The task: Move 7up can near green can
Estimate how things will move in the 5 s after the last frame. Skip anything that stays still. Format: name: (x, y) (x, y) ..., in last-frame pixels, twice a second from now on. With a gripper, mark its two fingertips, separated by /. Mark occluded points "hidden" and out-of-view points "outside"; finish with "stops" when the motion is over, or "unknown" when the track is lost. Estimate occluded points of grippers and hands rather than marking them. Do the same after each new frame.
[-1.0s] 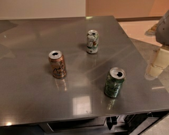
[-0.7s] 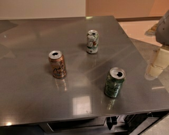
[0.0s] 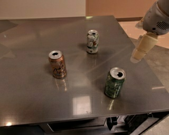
white 7up can: (92, 42) (92, 42) (92, 42) (93, 42) (93, 41) (93, 41) (94, 40) (96, 42) (99, 45) (105, 51) (110, 56)
robot gripper: (136, 26)/(133, 61) (124, 26)/(120, 56) (113, 25)/(107, 52) (103, 25)/(97, 48) (98, 29)/(94, 46) (93, 32)/(91, 44) (92, 33)/(91, 43) (94, 34)/(93, 44) (96, 36)/(97, 48) (102, 41)/(103, 54) (107, 44)/(109, 60)

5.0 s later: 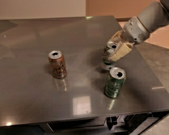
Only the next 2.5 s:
white 7up can: (110, 56) (113, 62) (115, 67) (115, 68) stops
green LaCroix can: (115, 83) (115, 83) (115, 85) (116, 87) (117, 89) (118, 91)
robot gripper: (107, 44)/(109, 60) (109, 50)/(114, 67) (111, 55)/(119, 72) (111, 53)/(123, 76) (110, 50)/(126, 81) (110, 48)/(129, 84)

